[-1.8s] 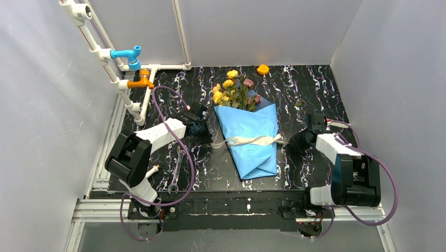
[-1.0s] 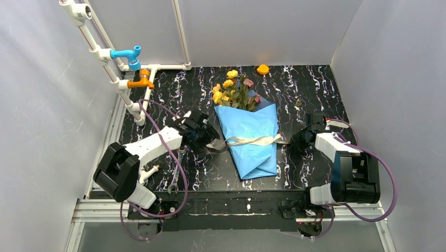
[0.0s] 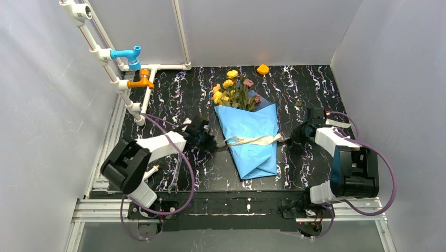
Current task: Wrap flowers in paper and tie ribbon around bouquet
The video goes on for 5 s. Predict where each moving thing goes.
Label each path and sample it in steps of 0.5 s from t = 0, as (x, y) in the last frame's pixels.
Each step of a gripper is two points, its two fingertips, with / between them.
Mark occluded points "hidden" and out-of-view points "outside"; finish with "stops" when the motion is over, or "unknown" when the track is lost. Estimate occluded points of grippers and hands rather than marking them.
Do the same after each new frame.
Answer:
flower bouquet in blue paper: (246, 127) (245, 125) (241, 126) (242, 128) (245, 129) (247, 130) (242, 129) (237, 128) stops
cream ribbon: (256, 141) (248, 136) (239, 139) (239, 142) (241, 144) (244, 145) (242, 144) (241, 143) (240, 143) (237, 143) (234, 143)
robot's left gripper: (215, 143)/(216, 143) (169, 142)/(169, 142) (141, 154)/(142, 153) (140, 156)/(140, 156) (140, 155)/(147, 139) (176, 151)/(186, 143) (188, 141)/(199, 136) (191, 137)/(203, 136) (182, 147)/(194, 148) stops
robot's right gripper: (292, 137)/(292, 137) (301, 130)/(301, 130) (303, 127)/(303, 127) (313, 135)/(313, 135) (301, 121)/(312, 133) (265, 130)/(271, 133) (245, 131)/(252, 134) (279, 120)/(297, 128) (298, 147)/(307, 155) (302, 146)/(302, 146) (296, 119)/(296, 119)

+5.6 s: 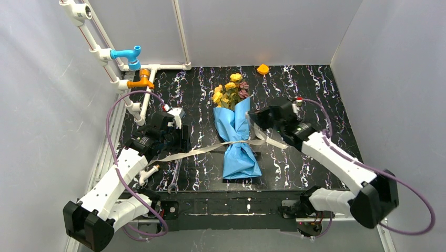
robot's left gripper: (180, 146)/(191, 147) (180, 146)/(191, 147) (205, 138)/(215, 138) (227, 122)/(237, 125) (235, 120)/(244, 122) (238, 114)/(239, 114) (231, 112)/(232, 112) (228, 113)/(228, 114) (223, 114)/(224, 115) stops
robot's right gripper: (250, 113)/(250, 113) (233, 125)/(233, 125) (236, 115)/(236, 115) (242, 109)/(242, 109) (244, 109)/(244, 109) (252, 113)/(252, 113) (254, 133)/(257, 137) (246, 132)/(263, 131) (245, 127)/(260, 122) (243, 126)/(255, 121) (238, 122)/(245, 119)

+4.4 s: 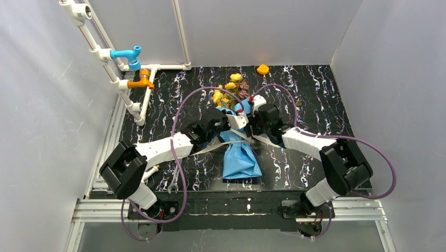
robot's left gripper: (223, 114)/(223, 115) (222, 113)/(223, 114) (222, 113)/(222, 113) (218, 110)/(218, 110) (219, 110)/(219, 111) (208, 109)/(212, 114) (198, 106)/(211, 120) (195, 120)/(212, 133) (158, 137)/(178, 129) (140, 168)/(150, 151) (140, 162)/(146, 151)
robot's right gripper: (245, 128)/(256, 123) (238, 124)/(252, 118) (241, 121)/(243, 120) (252, 125)/(252, 125) (248, 138)/(248, 138) (251, 149)/(251, 149) (251, 148)/(251, 148) (248, 142)/(248, 142) (251, 144)/(251, 144) (248, 145)/(261, 143) (250, 143)/(265, 140)

